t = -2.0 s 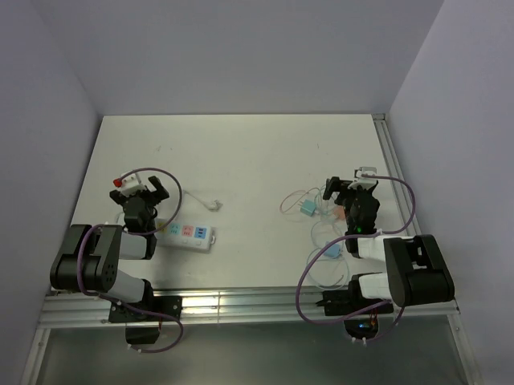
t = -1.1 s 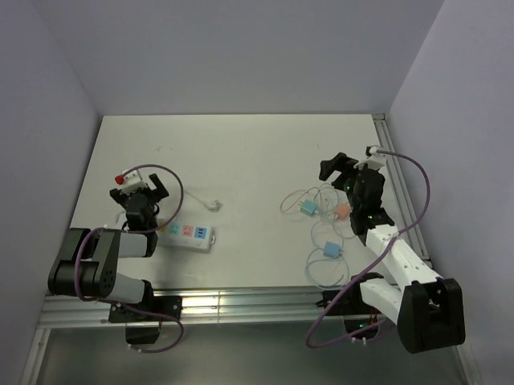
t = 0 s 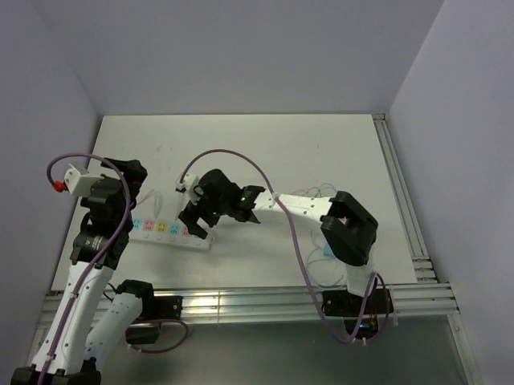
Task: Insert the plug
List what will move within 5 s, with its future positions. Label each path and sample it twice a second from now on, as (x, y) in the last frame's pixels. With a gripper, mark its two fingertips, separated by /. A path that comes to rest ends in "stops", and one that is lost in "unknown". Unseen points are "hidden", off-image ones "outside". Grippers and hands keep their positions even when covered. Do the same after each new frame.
white power strip with coloured sockets: (168, 233) (168, 233) (166, 233) (180, 215) (209, 213) (217, 220) stops
robot's left gripper: (121, 185)/(136, 161) (116, 198)/(128, 170) (117, 204)/(129, 175) (122, 201)/(133, 174) (155, 195)/(170, 175) (167, 199)/(183, 181) (167, 192)/(184, 174) (180, 185)/(196, 171) (191, 187)/(209, 175) stops
robot's right gripper: (190, 231)/(202, 209) (188, 245)/(197, 222) (188, 248)/(197, 226) (195, 234)/(211, 219) (222, 235)/(241, 224) (226, 243)/(248, 232) (259, 193)/(282, 192) (328, 193)/(334, 197) (354, 182)/(362, 190) (361, 198)/(368, 205) (346, 208)/(357, 219)

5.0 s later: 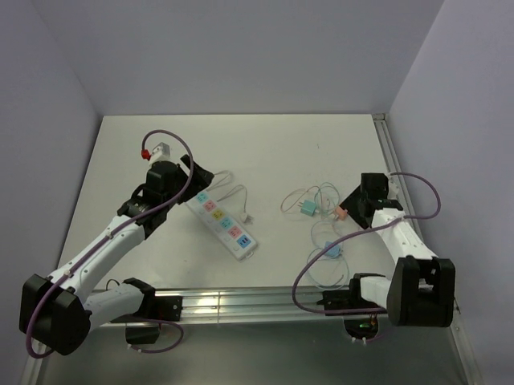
orange charger plug: (341, 212) (340, 210) (341, 208) (342, 207) hidden hidden (306, 184) (294, 190) (279, 177) (277, 197) (279, 211)
teal charger plug: (308, 208) (307, 207) (306, 207) (306, 207) (306, 206) (307, 204) (308, 204) (305, 205) (298, 203) (295, 203) hidden
robot's left gripper: (194, 186)/(212, 175) (194, 186)/(212, 175) (194, 185)/(212, 174) (194, 186)/(212, 174) (195, 186)/(213, 175) (205, 184)/(220, 176) (212, 177)/(226, 172) (228, 180)/(239, 177) (239, 174)/(250, 177) (236, 167)/(250, 171) (248, 193)/(261, 199)
robot's right gripper: (345, 208)/(357, 220) (340, 205)/(353, 217) (336, 203)/(351, 215) (344, 202)/(352, 209) (344, 158)/(356, 164) (335, 122)/(349, 126) (309, 206)/(321, 209) (280, 189)/(286, 194) (273, 171)/(278, 175) (277, 232)/(287, 231) (276, 216)/(286, 216)

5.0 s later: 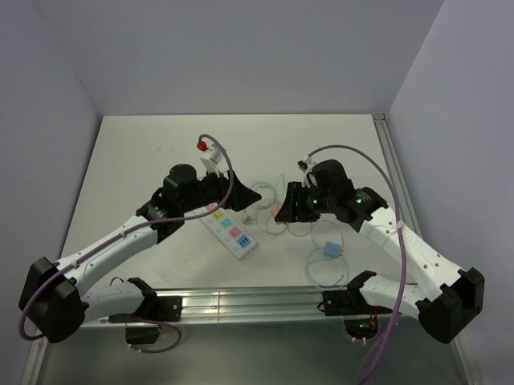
orange charger plug: (278, 213) (291, 189) (281, 195) (277, 195) (278, 198) (259, 191) (250, 177) (254, 177) (257, 179) (256, 178) (251, 168)
robot's left gripper: (247, 190)/(260, 196) (254, 201)/(264, 210) (262, 182)/(277, 181) (266, 195)/(278, 193) (276, 199)/(280, 198) (256, 194)/(261, 193) (248, 172)/(250, 172) (253, 173)/(254, 172) (255, 176)/(256, 174) (256, 176)/(257, 175) (224, 170)/(234, 161)
robot's right gripper: (277, 219)/(287, 219) (293, 188)/(300, 192) (279, 201)/(286, 199) (273, 202)/(281, 198) (273, 209)/(281, 203) (281, 199)/(297, 196) (272, 194)/(275, 198) (266, 181)/(267, 184) (262, 181)/(264, 183) (258, 178)/(260, 180) (257, 170)/(261, 171)

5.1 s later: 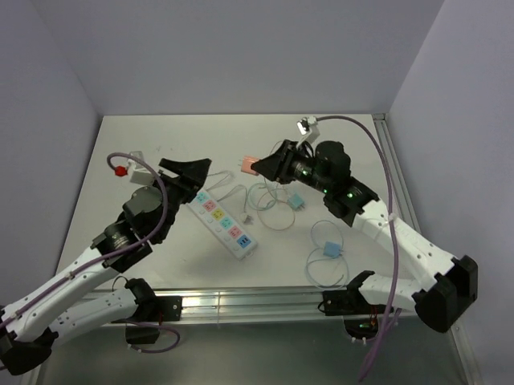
white power strip with coloured sockets: (218, 221) (218, 221) (218, 221) (218, 221) (223, 224) (234, 230) stops
orange charger plug: (250, 165) (221, 168) (205, 186) (206, 190) (210, 194) (218, 199) stops
robot's left gripper: (199, 171)/(209, 160) (166, 205)/(176, 192) (163, 207)/(167, 198) (175, 188)/(175, 188) (192, 189)/(192, 189) (200, 194)/(200, 194) (188, 199)/(195, 190) (188, 206)/(194, 198) (189, 208)/(195, 200) stops
robot's right gripper: (253, 165)/(258, 165) (215, 163)/(221, 161) (205, 190)/(211, 186) (201, 190)/(207, 186) (203, 193)/(209, 189) (216, 201)/(222, 197) stops

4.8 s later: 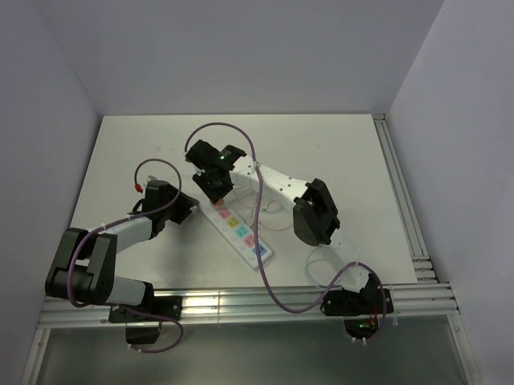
robot's left gripper: (190, 210)/(197, 201) (191, 210)/(197, 201) (191, 210)/(198, 201) (192, 210)/(198, 201) (193, 209)/(198, 200) (194, 209)/(199, 201) (194, 208)/(199, 200) (194, 208)/(199, 200) (186, 213)/(195, 199) (179, 209)/(188, 194) (182, 205)/(192, 192)
robot's right gripper: (215, 203)/(220, 198) (216, 203)/(222, 199) (215, 203)/(221, 198) (215, 204)/(221, 199) (213, 204)/(219, 200) (211, 204)/(217, 199) (205, 201)/(211, 197) (208, 204)/(215, 200) (207, 199)/(213, 196) (215, 208)/(233, 199) (284, 194)/(302, 195)

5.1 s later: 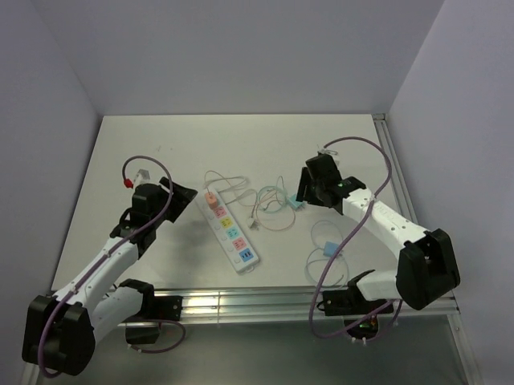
teal charger plug: (296, 202) (296, 202) (296, 201) (296, 202) (293, 203) (294, 202) (300, 197) hidden hidden hidden (314, 184)
robot's left gripper: (185, 204)/(195, 192) (194, 197)/(205, 187) (195, 197)/(206, 187) (195, 197)/(206, 187) (195, 195)/(206, 185) (195, 194)/(206, 185) (194, 192)/(204, 183) (195, 190)/(205, 181) (196, 187)/(206, 179) (203, 186)/(212, 180) (257, 190)/(265, 191)
robot's right gripper: (299, 196)/(316, 200) (293, 199)/(311, 206) (289, 192)/(306, 201) (289, 192)/(305, 201) (287, 197)/(303, 205) (290, 199)/(303, 205) (302, 183)/(316, 189) (342, 116)/(359, 124) (365, 103)/(383, 112) (377, 108)/(394, 119) (312, 173)/(324, 182)

